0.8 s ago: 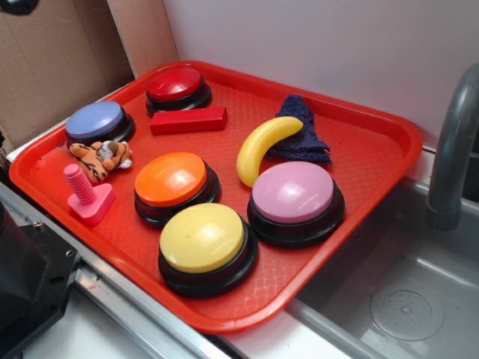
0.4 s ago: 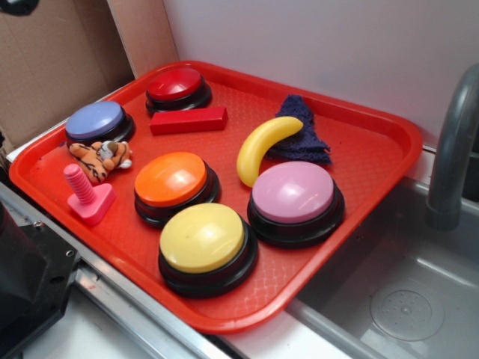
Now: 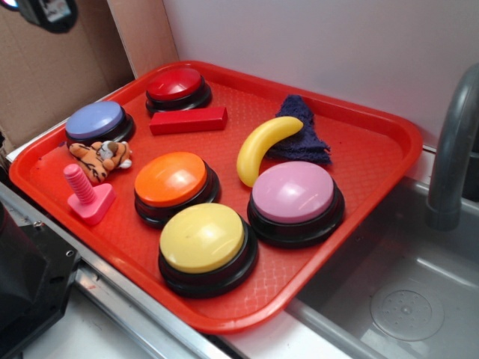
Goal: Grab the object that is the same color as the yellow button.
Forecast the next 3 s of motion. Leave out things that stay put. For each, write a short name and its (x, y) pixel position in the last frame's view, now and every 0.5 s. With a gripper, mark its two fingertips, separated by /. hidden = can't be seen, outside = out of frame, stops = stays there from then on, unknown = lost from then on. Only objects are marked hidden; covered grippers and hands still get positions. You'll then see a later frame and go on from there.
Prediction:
robot's right gripper: (32, 12)/(68, 28) (107, 31)/(146, 48) (171, 67)/(211, 83) (223, 109)/(265, 123) (243, 130)/(285, 145) (248, 141)/(289, 155) (250, 141)/(276, 150)

